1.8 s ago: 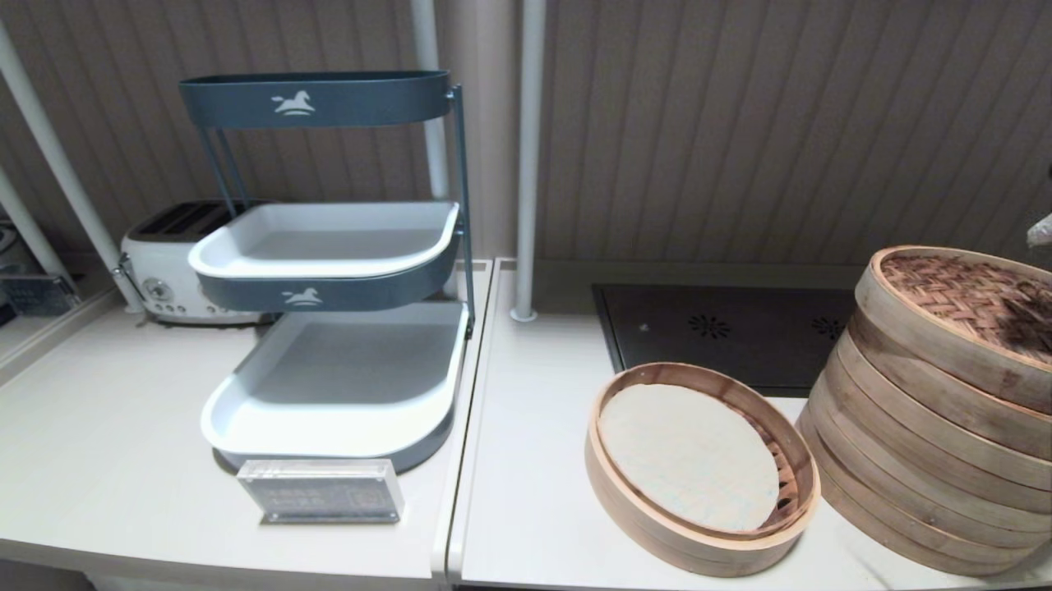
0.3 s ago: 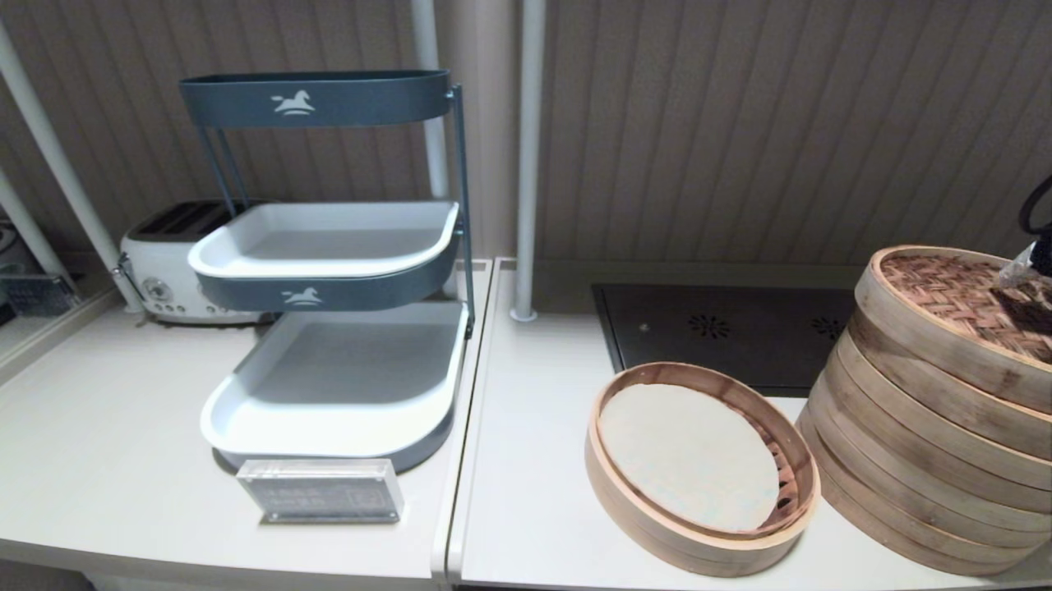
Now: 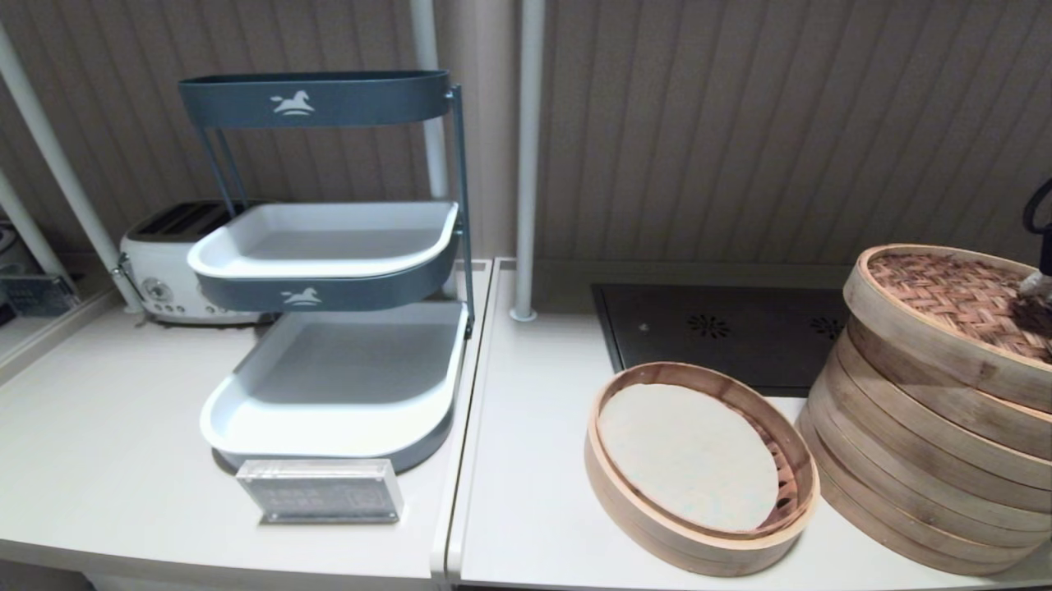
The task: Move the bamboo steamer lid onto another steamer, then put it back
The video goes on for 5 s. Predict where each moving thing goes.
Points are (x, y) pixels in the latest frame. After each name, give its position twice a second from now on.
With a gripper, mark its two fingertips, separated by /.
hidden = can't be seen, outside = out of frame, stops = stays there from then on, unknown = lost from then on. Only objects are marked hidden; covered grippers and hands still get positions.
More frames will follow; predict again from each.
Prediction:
robot's right gripper: (1017, 296)/(1037, 301) (1017, 306)/(1021, 307) (1029, 279)/(1032, 280) (1036, 274)/(1040, 275) (1000, 277)/outside (973, 281)/outside (999, 292)/(1035, 302) (1000, 299)/(1004, 300) (1011, 282)/(1015, 283) (1014, 268)/(1018, 269) (995, 263)/(999, 264)

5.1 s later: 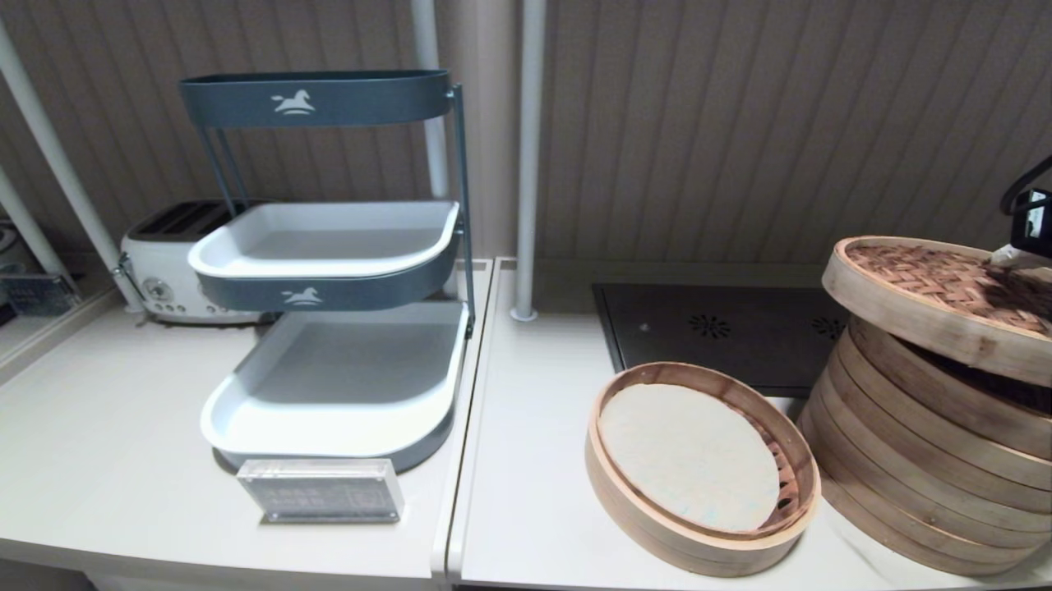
woven bamboo steamer lid: (990, 310) (960, 296) (915, 301) (869, 311) (823, 322) (795, 338) (768, 356) (747, 376) (727, 396) (715, 409) (709, 420)
robot's right gripper: (991, 259)/(995, 260) (960, 240)/(963, 241) (912, 241)/(916, 242) (869, 244)/(873, 245) (808, 265)/(811, 265) (778, 279)/(781, 279) (749, 297)/(752, 297) (721, 319)/(724, 319) (713, 345)/(715, 344) (699, 356)/(701, 355) (696, 375)/(698, 375)

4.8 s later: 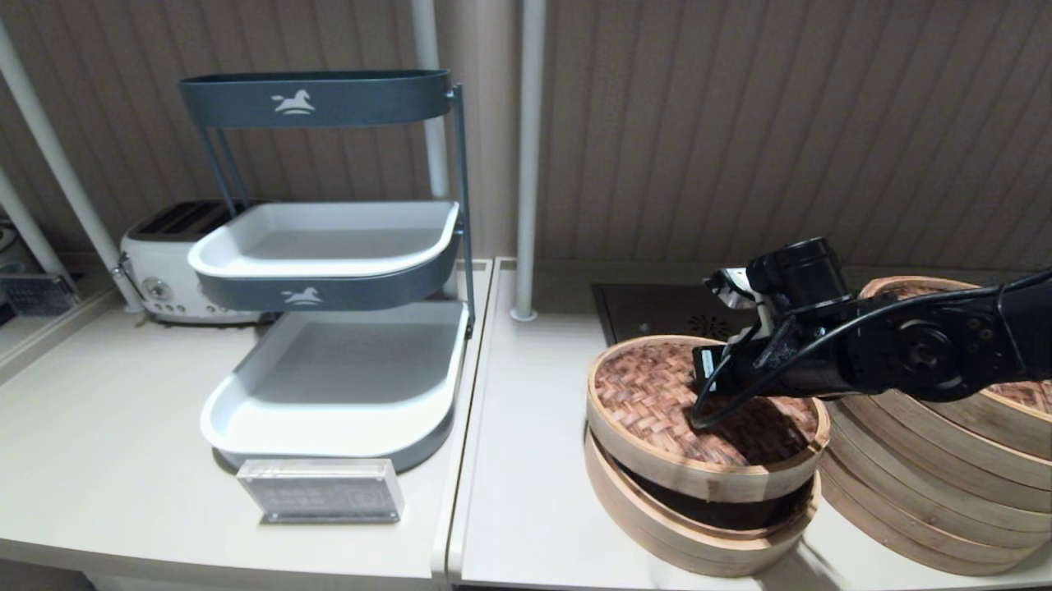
woven bamboo steamer lid: (708, 417) (710, 425) (711, 433) (712, 439) (715, 437) (719, 435) (723, 436) (723, 449) stops
robot's right gripper: (699, 371)/(701, 370) (696, 387)/(699, 386) (705, 396)/(707, 395) (714, 407)/(717, 407) (711, 399)/(713, 399) (710, 388)/(712, 388) (715, 389)/(718, 389) (722, 407)/(724, 407) (719, 408)/(721, 408) (705, 407)/(734, 404) (711, 381)/(773, 377)

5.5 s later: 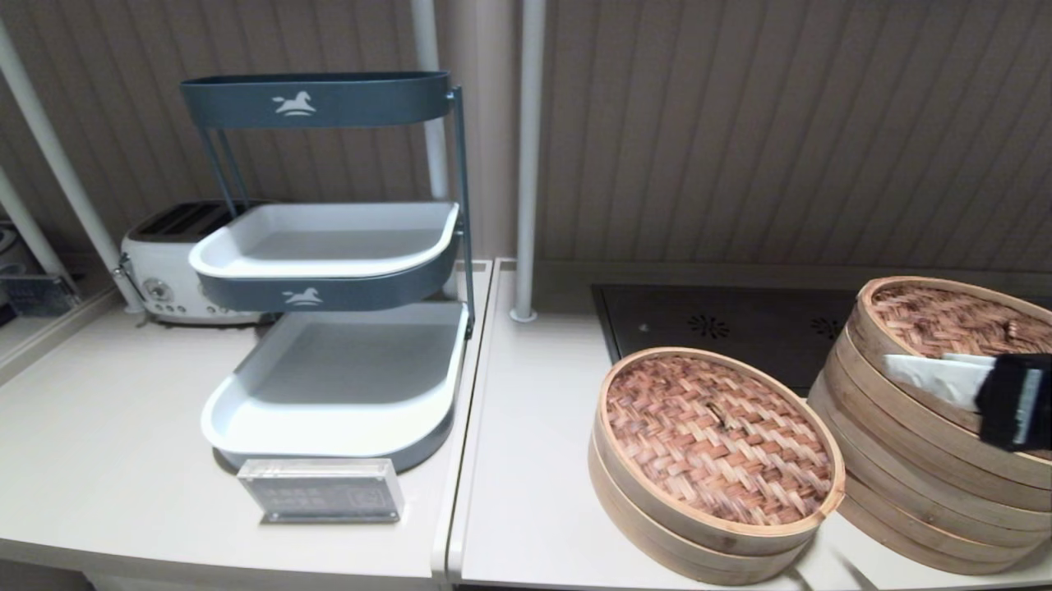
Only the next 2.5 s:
robot's right gripper: (885, 360)/(942, 360) (709, 264)/outside outside outside outside outside

